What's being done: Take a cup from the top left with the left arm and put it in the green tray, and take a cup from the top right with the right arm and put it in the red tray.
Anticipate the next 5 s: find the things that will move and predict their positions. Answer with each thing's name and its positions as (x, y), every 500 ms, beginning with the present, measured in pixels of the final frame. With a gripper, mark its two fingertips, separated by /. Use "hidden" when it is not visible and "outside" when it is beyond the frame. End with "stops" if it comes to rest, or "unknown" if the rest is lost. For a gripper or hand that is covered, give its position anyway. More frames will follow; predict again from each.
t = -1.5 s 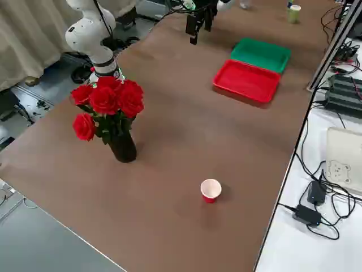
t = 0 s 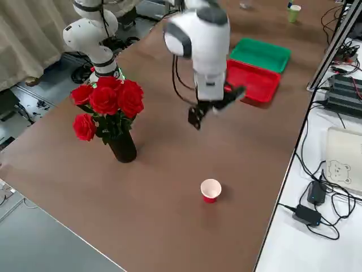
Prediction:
red paper cup: (211, 190) (211, 190) (211, 190) (211, 191) (213, 184) (217, 167) (220, 150) (226, 131) (233, 108) (241, 85) (245, 72)
green paper cup: (294, 14) (294, 14) (294, 14) (292, 8) (287, 8) (276, 24) (266, 39) (260, 49) hidden hidden hidden
robot's left gripper: outside (295, 13)/(296, 8) (294, 14)/(295, 14) (300, 1)/(300, 1) (286, 8)/(286, 8) (270, 24)/(270, 24) (263, 46)/(263, 46) (263, 50)/(262, 48) (280, 28)/(275, 23) outside outside
robot's right gripper: (199, 128)/(215, 115) (209, 161)/(223, 146) (211, 176)/(222, 159) (216, 186)/(225, 170) (214, 189)/(219, 179) (212, 188)/(213, 185) (216, 169)/(216, 169) (237, 111)/(238, 111) (252, 74)/(252, 74) (253, 68)/(253, 68) (251, 70)/(251, 70)

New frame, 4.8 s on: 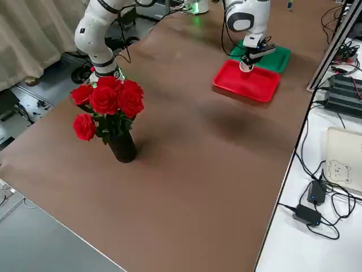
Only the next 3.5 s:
robot's right gripper: (251, 69)/(252, 69) (250, 71)/(250, 71) (248, 71)/(250, 70) (245, 71)/(255, 68) (251, 70)/(266, 66) (251, 71)/(271, 66) (210, 82)/(227, 72) (206, 50)/(221, 39)

